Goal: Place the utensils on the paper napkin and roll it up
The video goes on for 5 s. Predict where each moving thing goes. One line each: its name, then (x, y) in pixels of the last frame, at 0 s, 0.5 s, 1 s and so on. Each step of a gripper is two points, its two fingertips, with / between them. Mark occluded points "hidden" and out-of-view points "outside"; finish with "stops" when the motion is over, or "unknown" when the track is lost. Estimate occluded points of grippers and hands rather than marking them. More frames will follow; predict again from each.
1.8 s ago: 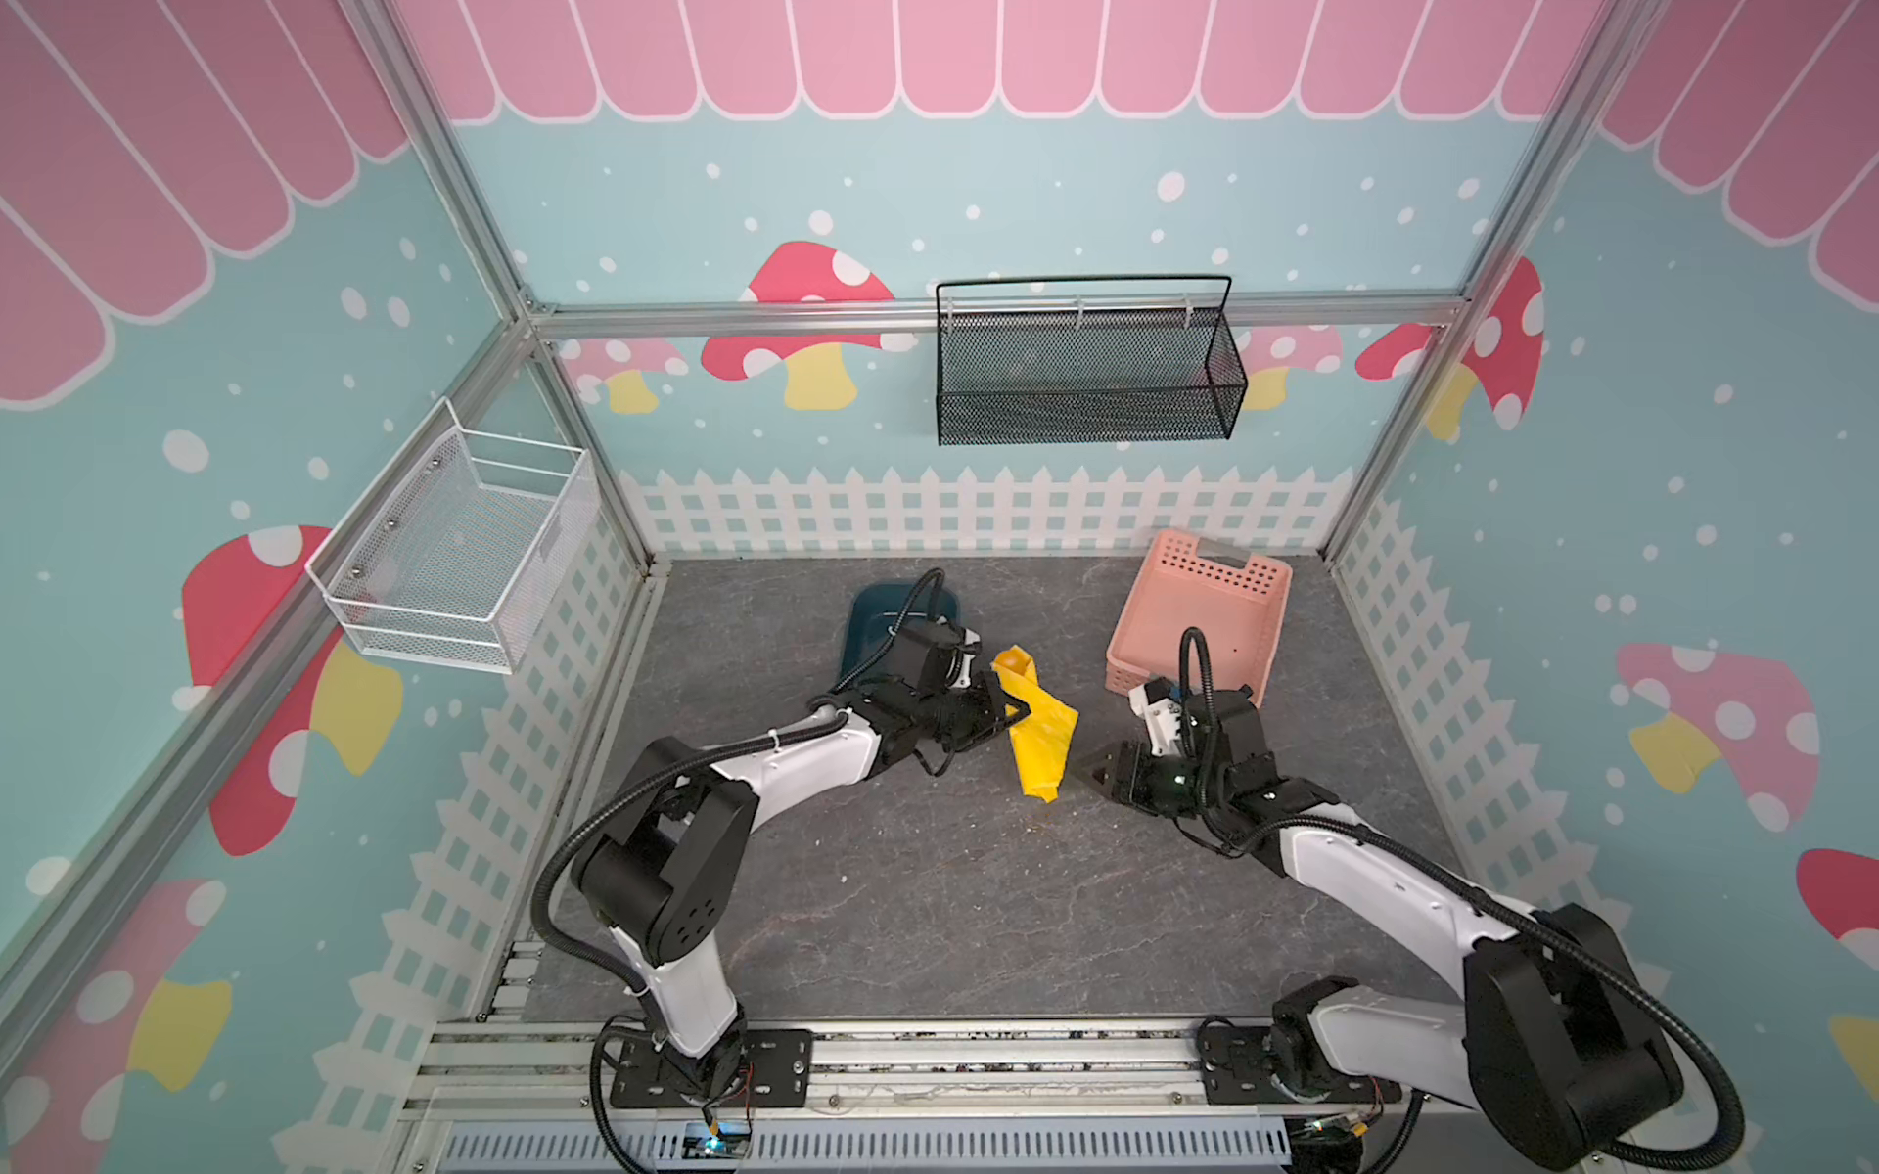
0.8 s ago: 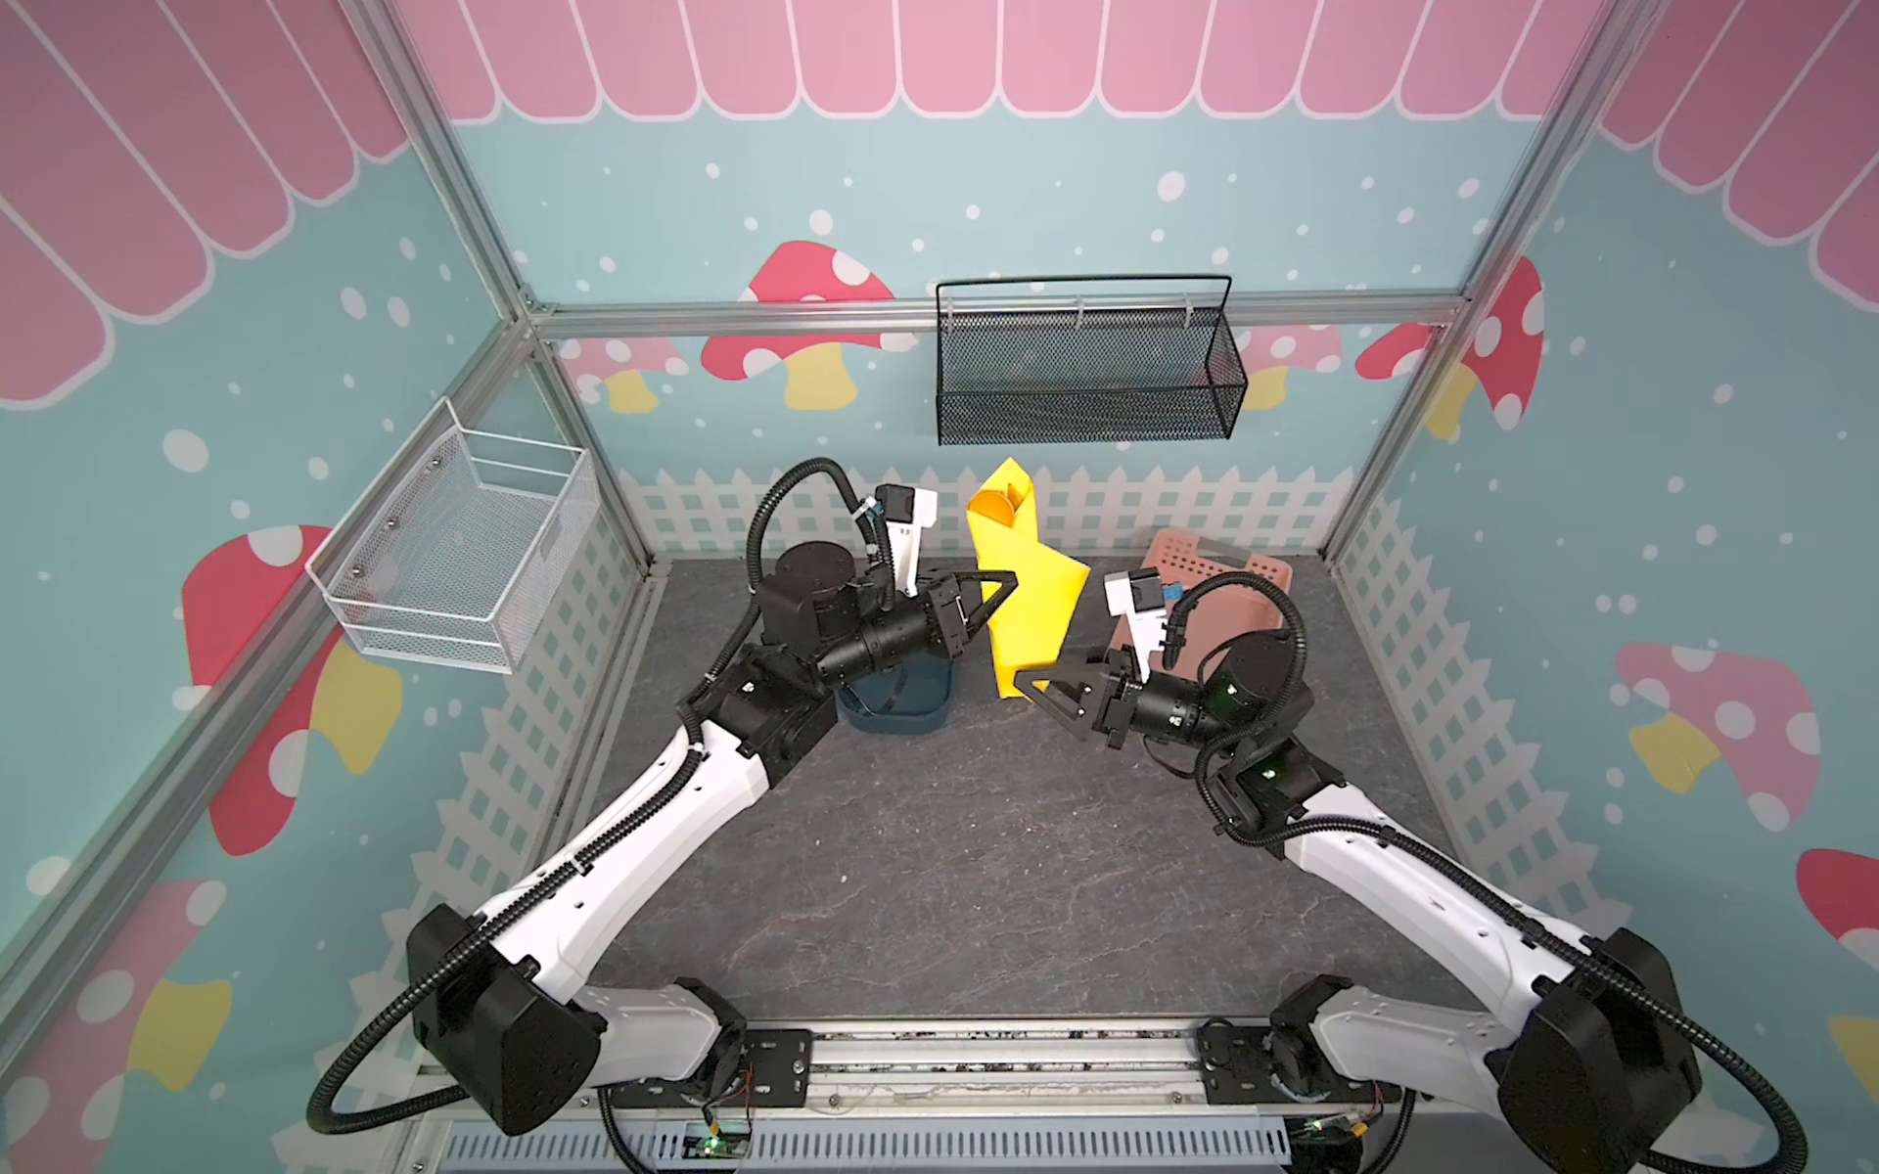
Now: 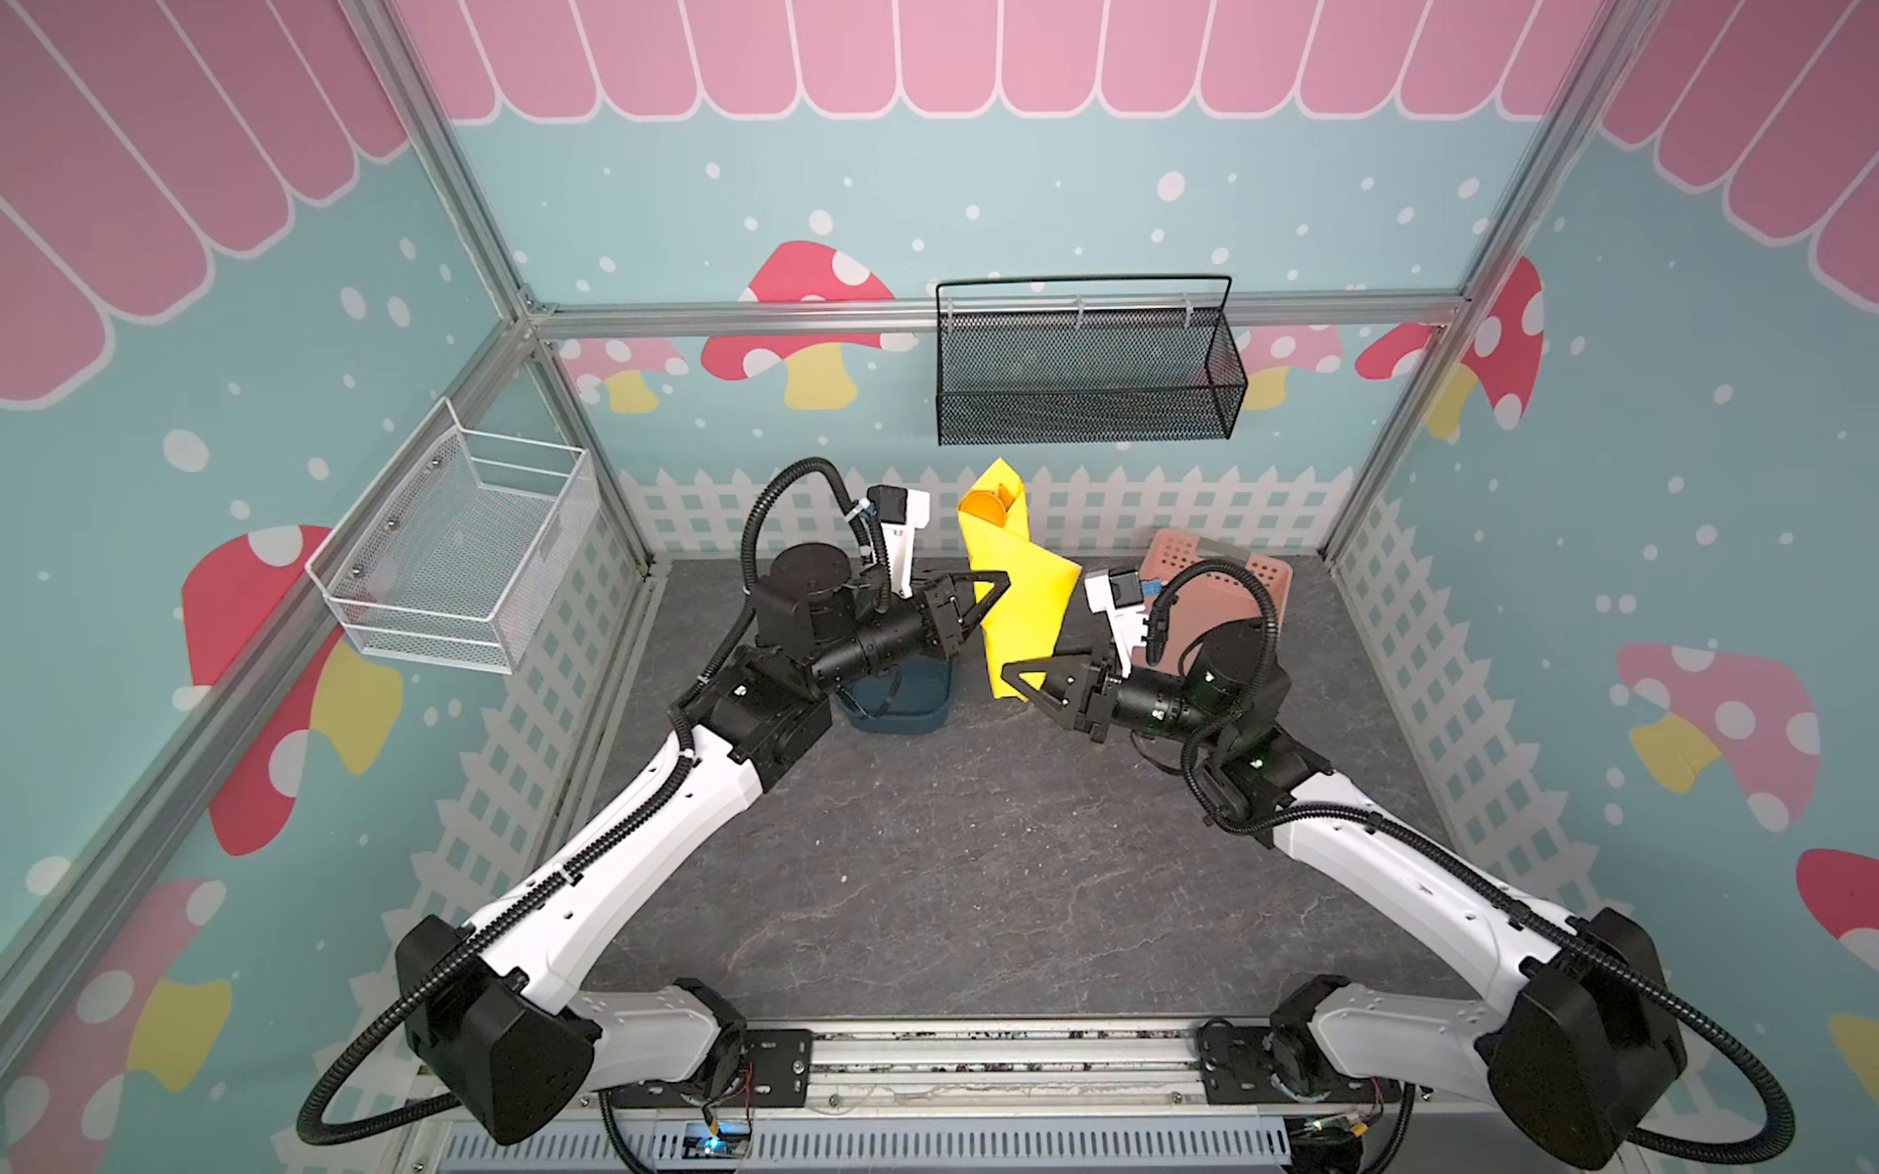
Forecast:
yellow napkin roll with utensils: (1016, 581) (1013, 581) (1030, 564) (1043, 551) (1048, 551) (1050, 558) (1051, 560) (1047, 557) (1044, 555) (1029, 550) (1007, 543)
robot's left gripper: (1001, 579)/(1004, 580) (994, 579)/(1000, 579) (969, 555)/(994, 564) (996, 579)/(1015, 608) (1007, 561)/(1021, 596) (1019, 553)/(1032, 587) (1028, 556)/(1038, 584) (1036, 568)/(1039, 578) (1036, 567)/(1037, 571) (1035, 566)/(1036, 570) (1005, 549)/(1008, 551)
robot's right gripper: (1003, 668)/(1008, 659) (1008, 662)/(1009, 660) (1024, 654)/(1025, 651) (1040, 644)/(1040, 640) (1039, 656)/(1038, 652) (1037, 667)/(1037, 662) (1030, 667)/(1030, 662) (1028, 660)/(1027, 656) (1045, 673)/(1045, 630) (1069, 626)/(1070, 621) (1107, 614)/(1117, 600)

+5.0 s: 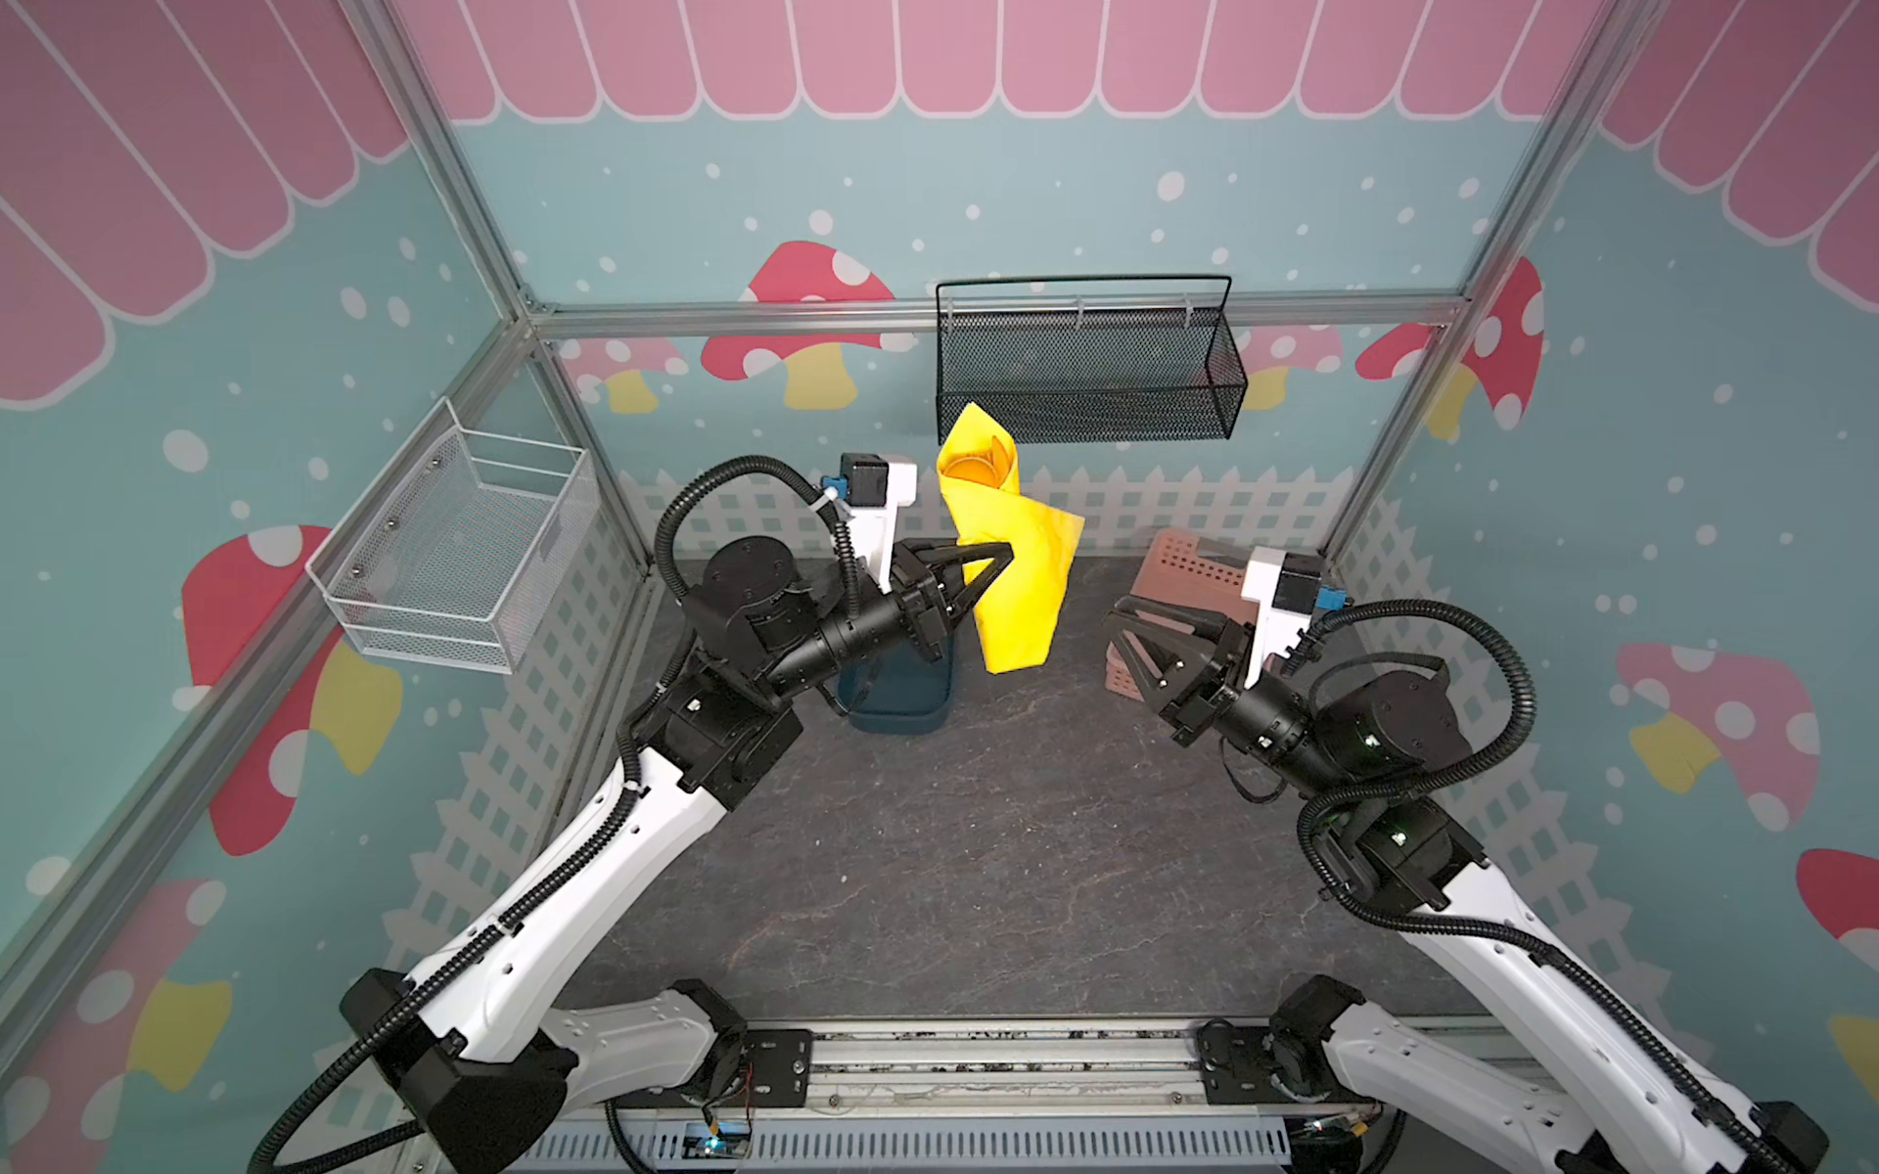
yellow napkin roll with utensils: (1007, 543) (1013, 552) (1020, 562) (1024, 568) (1022, 559) (1022, 553) (1022, 548) (1025, 546) (1032, 547) (1039, 548) (1050, 550)
robot's left gripper: (1005, 549)/(1008, 551) (1016, 570)/(1019, 572) (1032, 581)/(1035, 583) (1039, 582)/(1041, 585) (1039, 574)/(1041, 577) (1040, 569)/(1042, 571) (1043, 566)/(1045, 569) (1046, 562)/(1047, 565) (1056, 563)/(1056, 566) (1061, 566)/(1062, 570) (1031, 561)/(1043, 597)
robot's right gripper: (1107, 614)/(1117, 600) (1043, 617)/(1053, 597) (1035, 618)/(1047, 602) (1034, 618)/(1046, 600) (1029, 629)/(1040, 606) (1027, 635)/(1038, 610) (1030, 634)/(1038, 606) (1035, 644)/(1036, 616) (1028, 647)/(1027, 627) stops

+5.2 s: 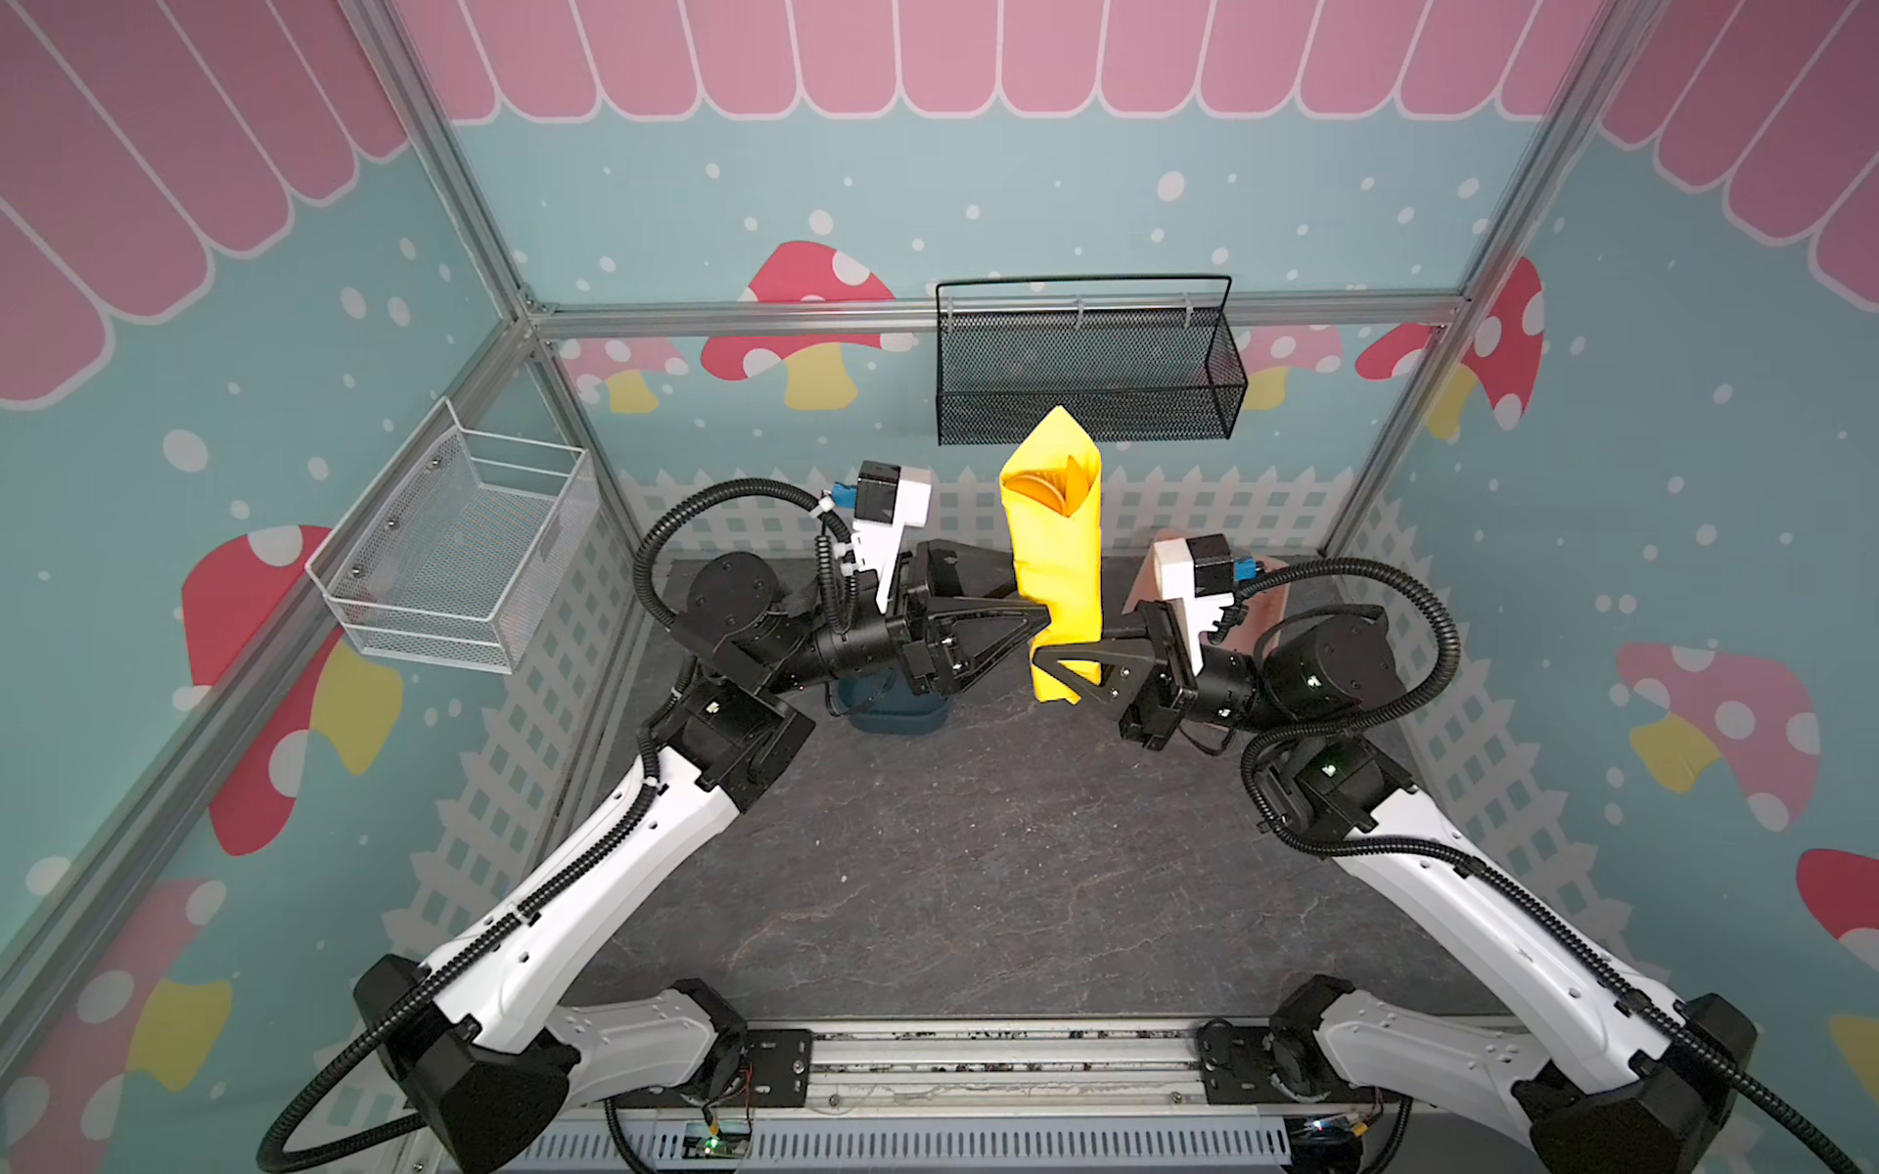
yellow napkin roll with utensils: (1057, 552) (1039, 564) (1036, 569) (1036, 578) (1035, 581) (1034, 581) (1038, 579) (1038, 578) (1039, 580) (1041, 595) (1044, 608)
robot's left gripper: (1040, 571)/(1049, 615) (1100, 592)/(1090, 645) (1097, 589)/(1084, 633) (1090, 601)/(1083, 623) (1083, 603)/(1078, 626) (1074, 599)/(1072, 623) (1065, 598)/(1064, 620) (1059, 599)/(1060, 621) (1056, 601)/(1057, 611) (1058, 614)/(1058, 621) (1060, 632)/(1061, 639)
robot's right gripper: (1036, 650)/(1036, 641) (1023, 663)/(1021, 654) (1022, 664)/(1021, 655) (1028, 671)/(1027, 662) (1032, 673)/(1031, 664) (1033, 670)/(1032, 661) (1036, 668)/(1036, 659) (1037, 665)/(1036, 657) (1037, 667)/(1036, 658) (1047, 687)/(1049, 646) (1054, 668)/(1057, 632)

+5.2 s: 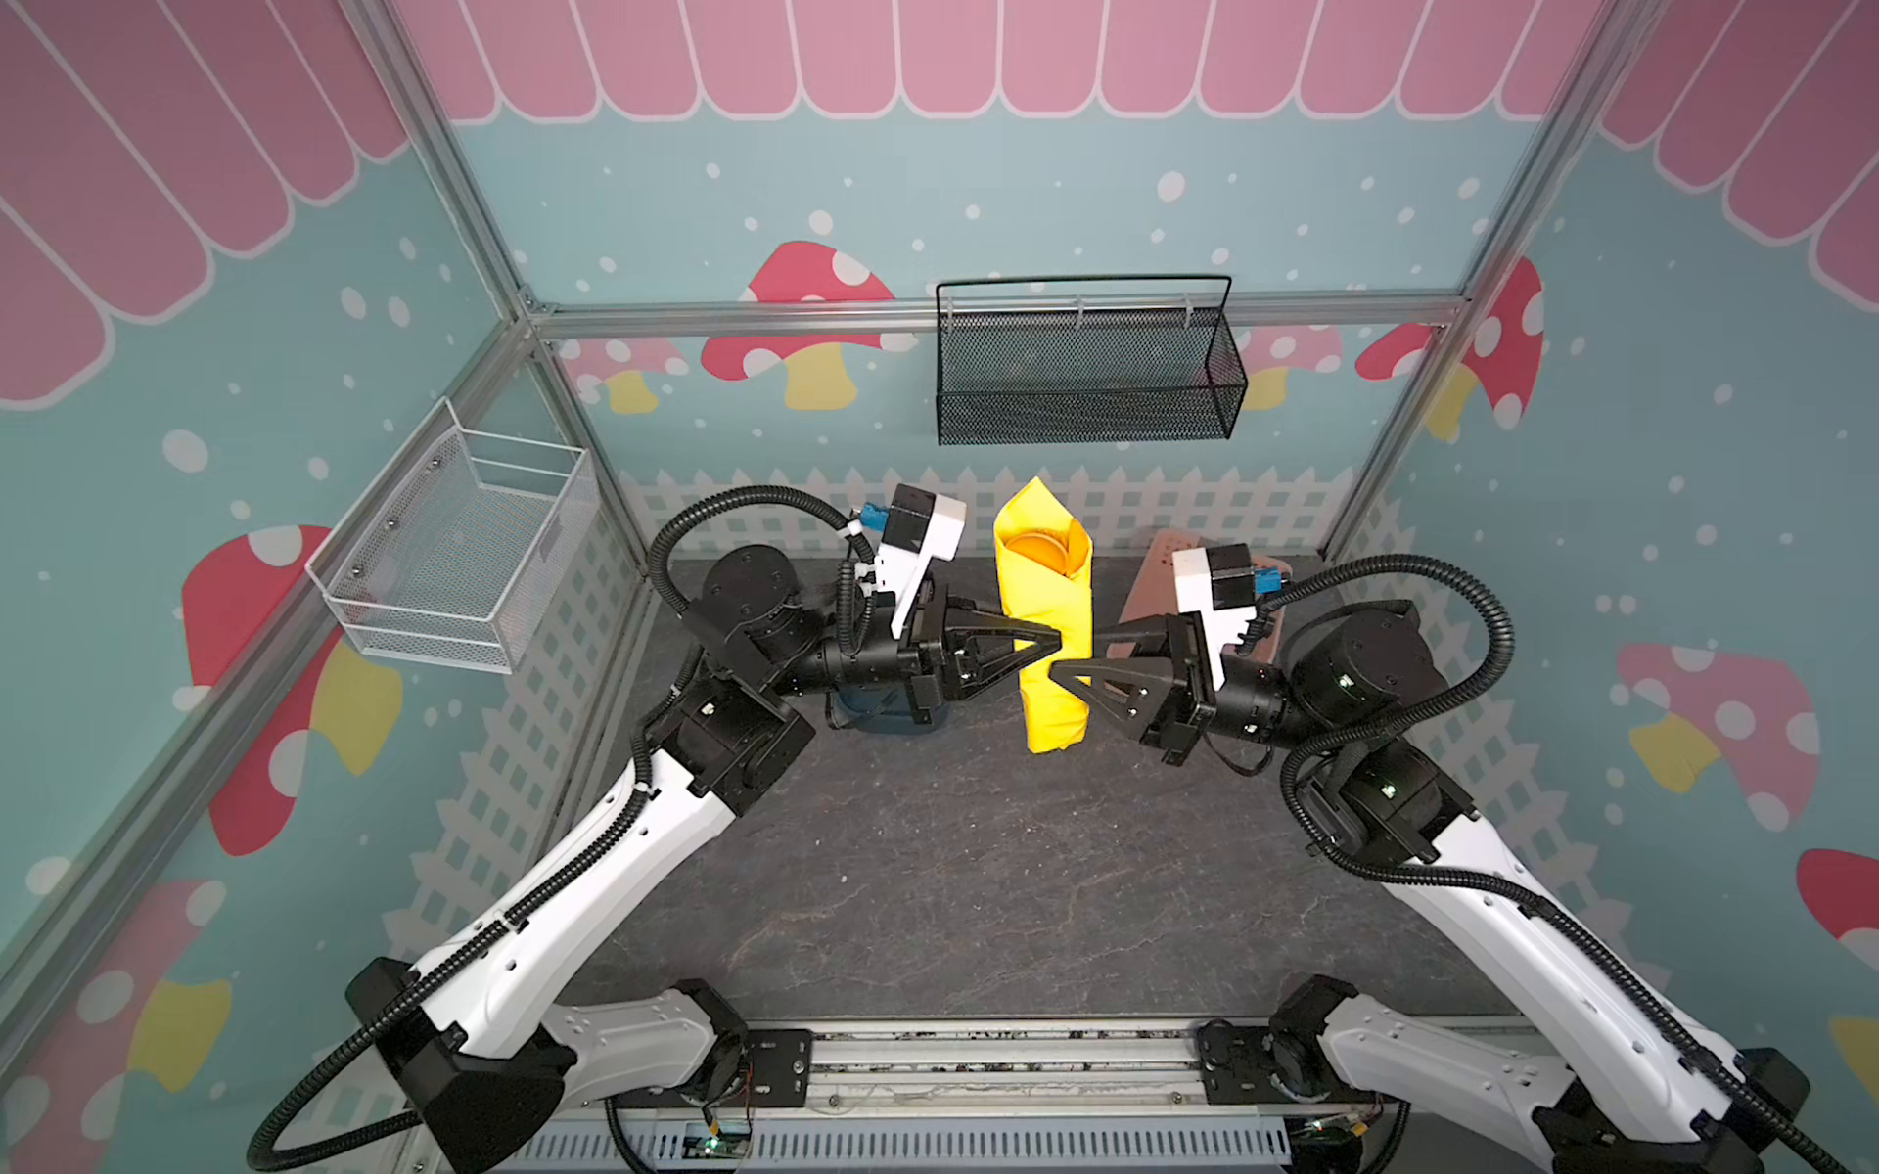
yellow napkin roll with utensils: (1045, 610) (1045, 608) (1044, 608) (1032, 606) (975, 601) (916, 612) (898, 622) (913, 622) (946, 614) (995, 599) (1016, 596)
robot's left gripper: (1060, 633)/(1061, 640) (1052, 632)/(1054, 649) (1044, 632)/(1046, 639) (1031, 626)/(1032, 629) (971, 619)/(972, 620) (907, 616)/(908, 616) (896, 617)/(897, 617) (901, 624)/(902, 624) (946, 607)/(947, 607) (994, 597)/(994, 597) (1009, 592)/(1009, 591)
robot's right gripper: (1052, 663)/(1053, 643) (1053, 656)/(1054, 649) (1054, 656)/(1055, 649) (1056, 659)/(1061, 632) (1048, 648)/(1062, 630) (1031, 666)/(1045, 654) (1031, 699)/(1046, 691) (1033, 698)/(1047, 690) (1030, 649)/(1045, 643) (1022, 620)/(1023, 616) (1022, 610)/(1019, 608)

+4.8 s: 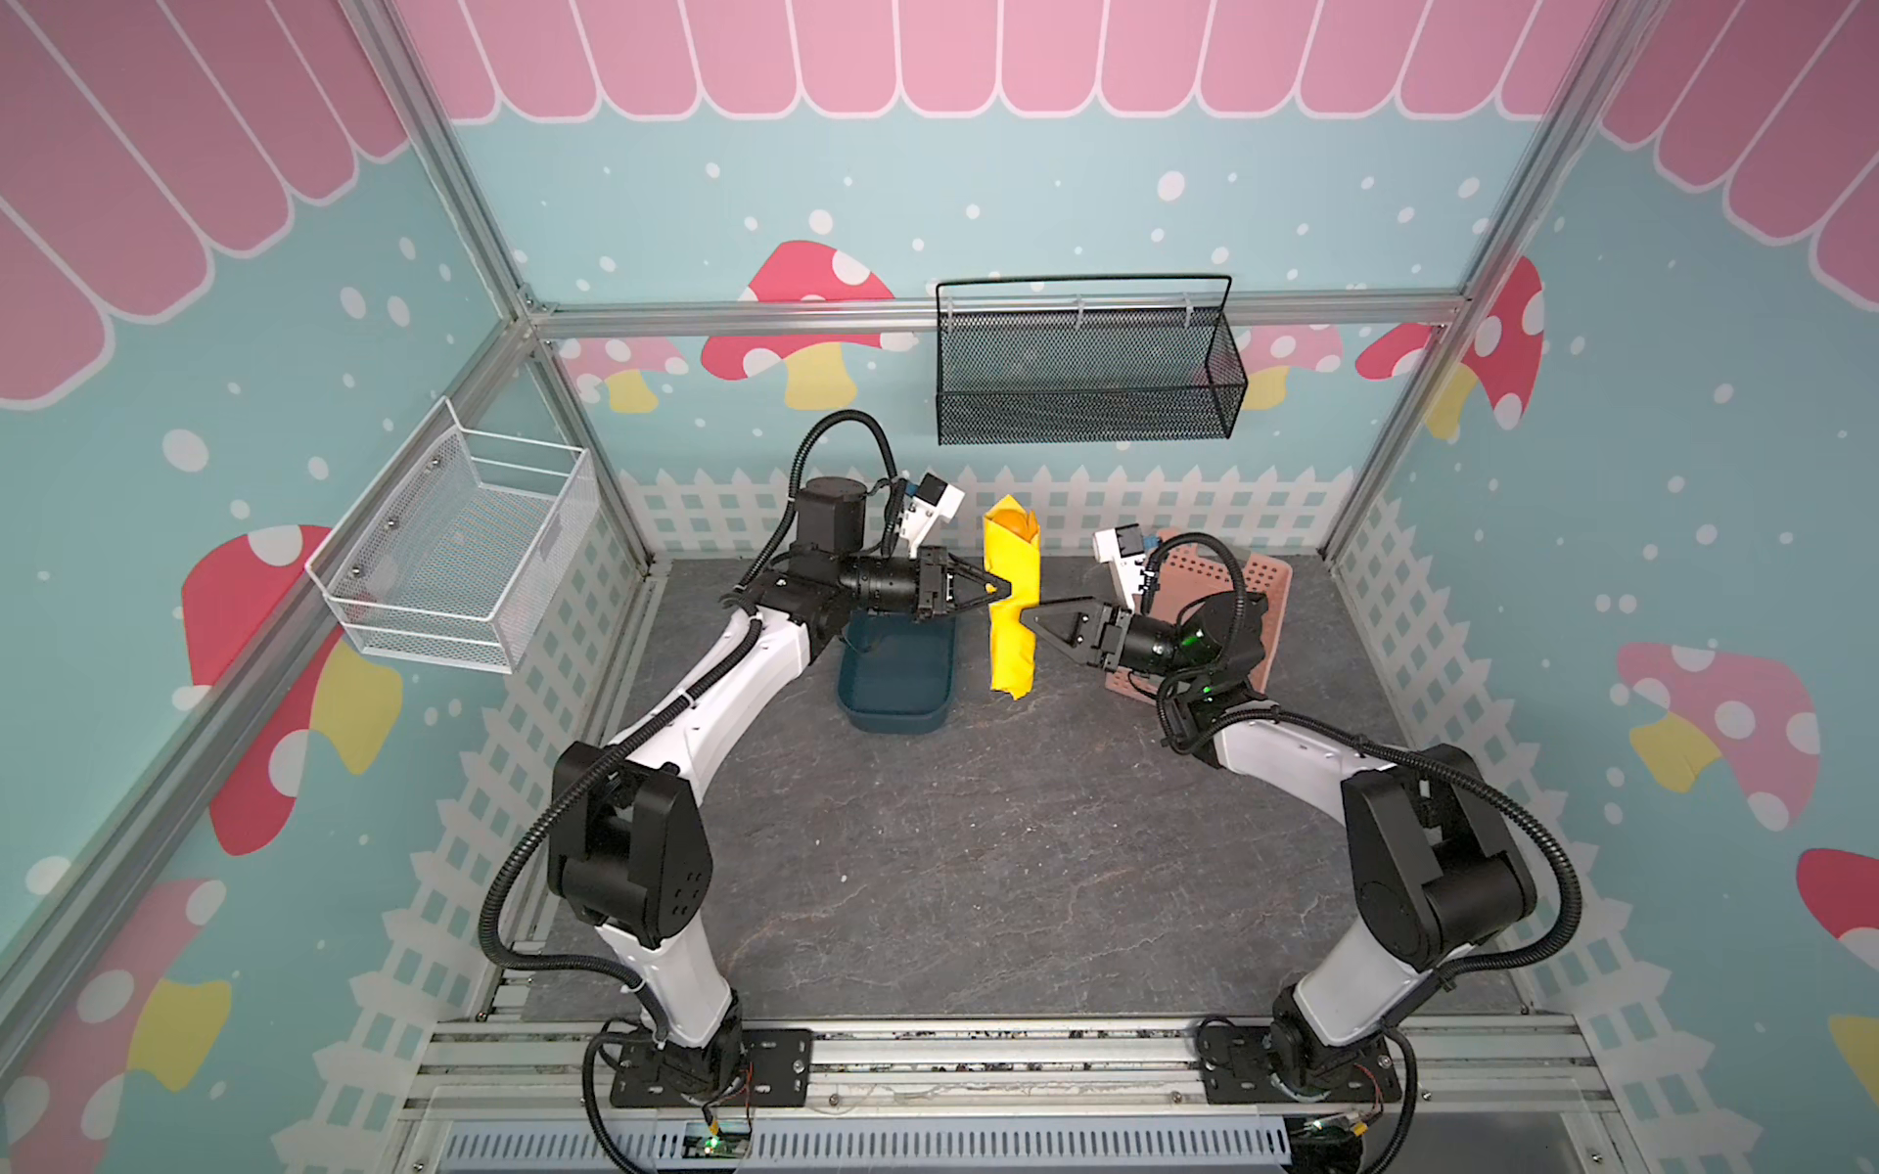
yellow napkin roll with utensils: (1013, 596) (1015, 597) (1013, 598) (1022, 597) (1068, 584) (1131, 573) (1167, 592) (1162, 602) (1157, 618) stops
robot's left gripper: (1007, 592)/(1007, 591) (1009, 595)/(1009, 595) (1009, 596)/(1009, 596) (1004, 597)/(1007, 595) (936, 585)/(942, 582) (885, 647)/(895, 645) (862, 679)/(875, 678) stops
robot's right gripper: (1023, 613)/(1020, 610) (1025, 601)/(1022, 601) (1028, 598)/(1027, 598) (1029, 597)/(1029, 597) (1068, 589)/(1069, 589) (1151, 557)/(1152, 558) (1175, 579)/(1175, 579) (1168, 593)/(1168, 593) (1164, 610)/(1164, 611) (1171, 618)/(1172, 619) (1176, 614)/(1187, 623)

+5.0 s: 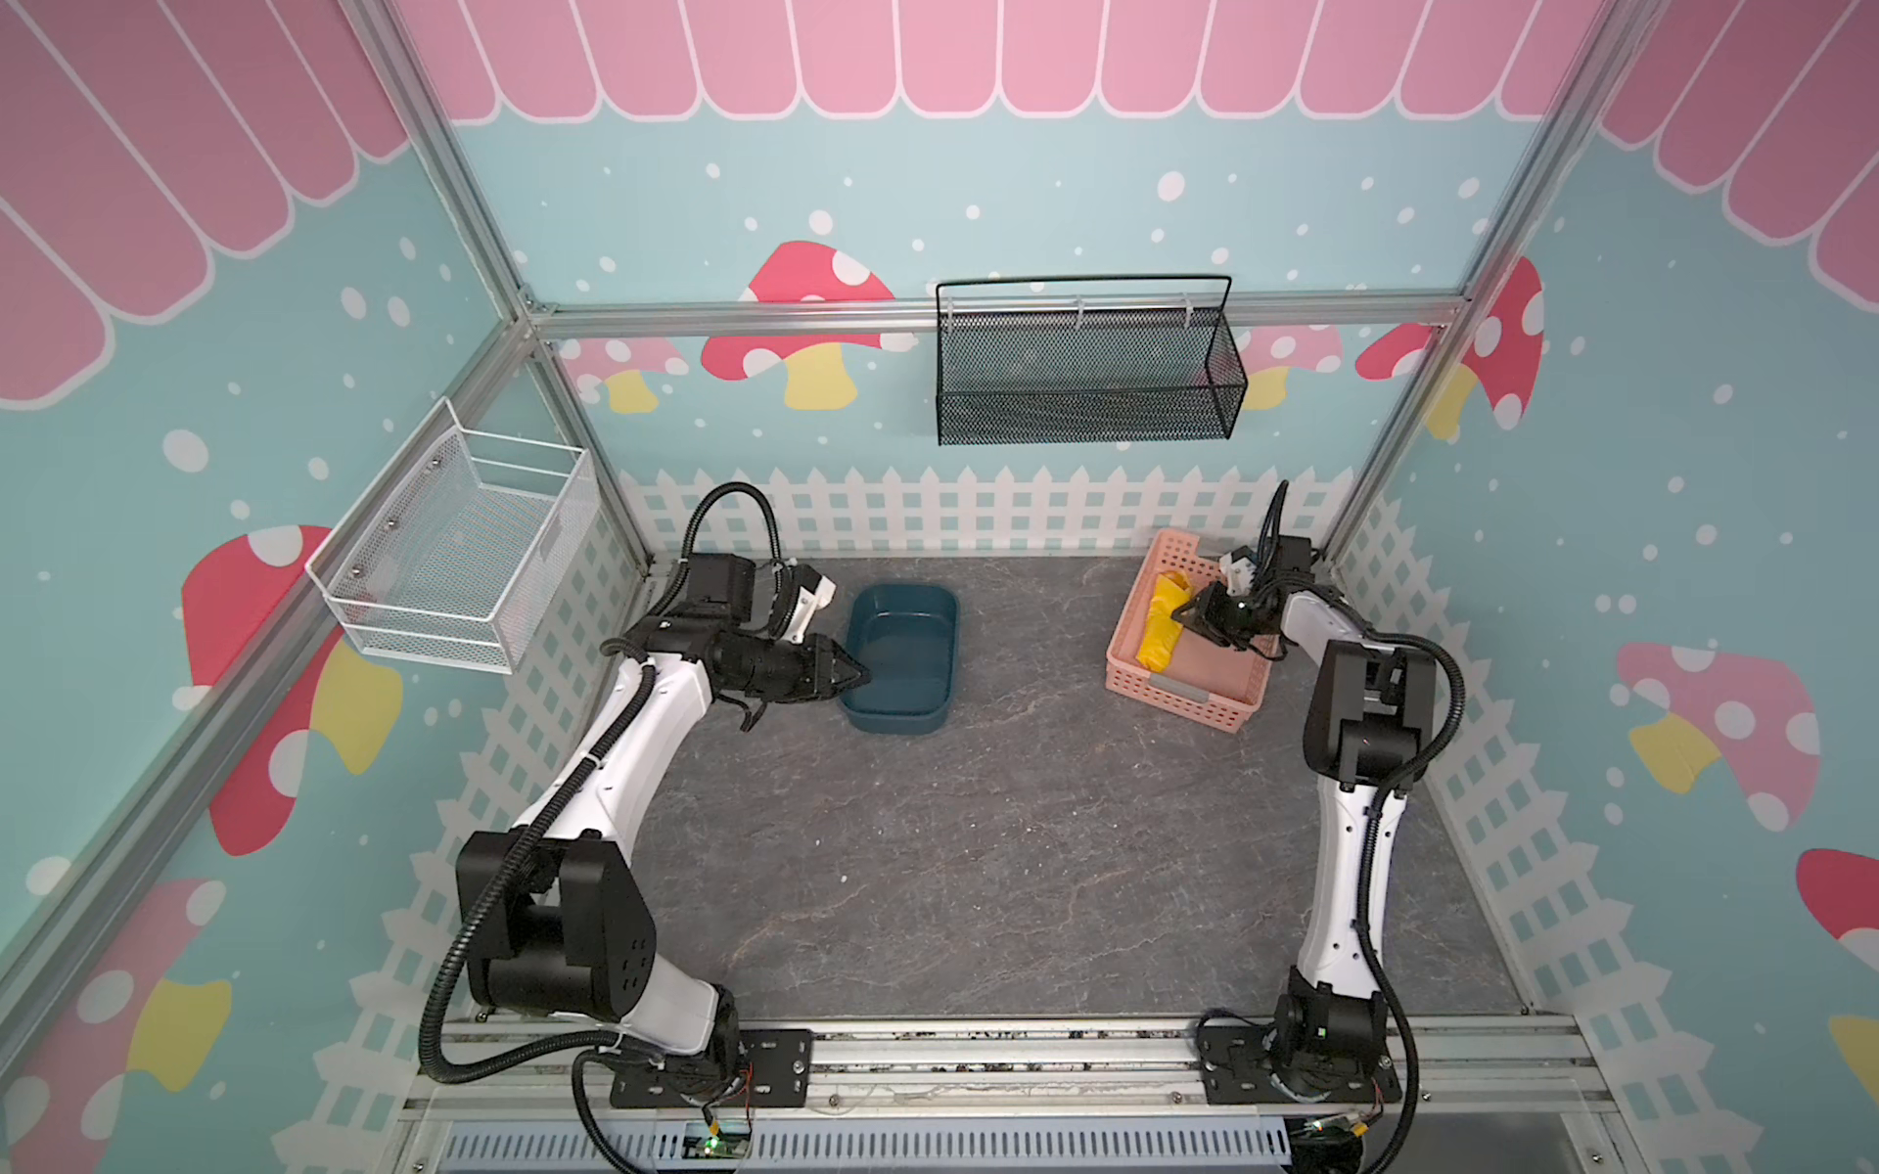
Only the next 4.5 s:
robot's left gripper: (854, 679)/(867, 677) (849, 681)/(869, 677) (817, 684)/(874, 675) (753, 727)/(820, 712) (740, 710)/(811, 707) stops
robot's right gripper: (1176, 614)/(1187, 623) (1184, 613)/(1203, 625) (1203, 598)/(1257, 616) (1224, 682)/(1289, 696) (1222, 721)/(1298, 725) (1215, 709)/(1291, 706) stops

